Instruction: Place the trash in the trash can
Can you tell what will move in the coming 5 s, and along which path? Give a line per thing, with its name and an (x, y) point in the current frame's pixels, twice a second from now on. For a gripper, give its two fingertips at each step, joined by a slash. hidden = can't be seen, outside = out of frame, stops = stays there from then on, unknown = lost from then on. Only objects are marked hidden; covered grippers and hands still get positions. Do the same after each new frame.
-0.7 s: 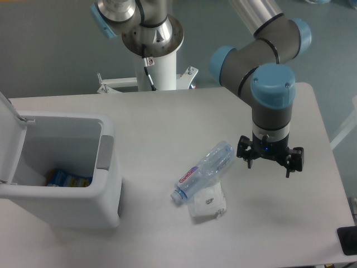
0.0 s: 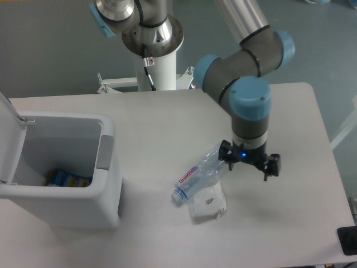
white plastic wrapper: (207, 200) (208, 201) (208, 201) (199, 209) (188, 220) (165, 209) (124, 184) (80, 161) (86, 170) stops
gripper: (267, 176)/(234, 166) (236, 187)/(207, 175) (220, 195)/(195, 182) (207, 198)/(207, 198) (202, 214)/(202, 214) (197, 204)/(197, 204) (156, 162)/(156, 162) (98, 143)/(71, 125) (117, 152)/(77, 128) (176, 169)/(137, 149) (210, 179)/(178, 165)

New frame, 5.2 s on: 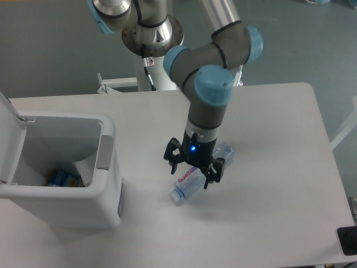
clear plastic bottle: (203, 172) (203, 172) (203, 172) (206, 173) (214, 176) (229, 201) (210, 194) (162, 187) (106, 179) (61, 172) (55, 166)
gripper: (205, 187)/(175, 173) (192, 190)/(165, 175) (195, 193)/(170, 179) (193, 195)/(176, 186) (193, 199)/(183, 195) (239, 220)/(226, 220) (227, 226)/(209, 225) (141, 179)/(120, 169) (53, 162)/(29, 148) (68, 177)/(21, 149) (131, 188)/(86, 168)

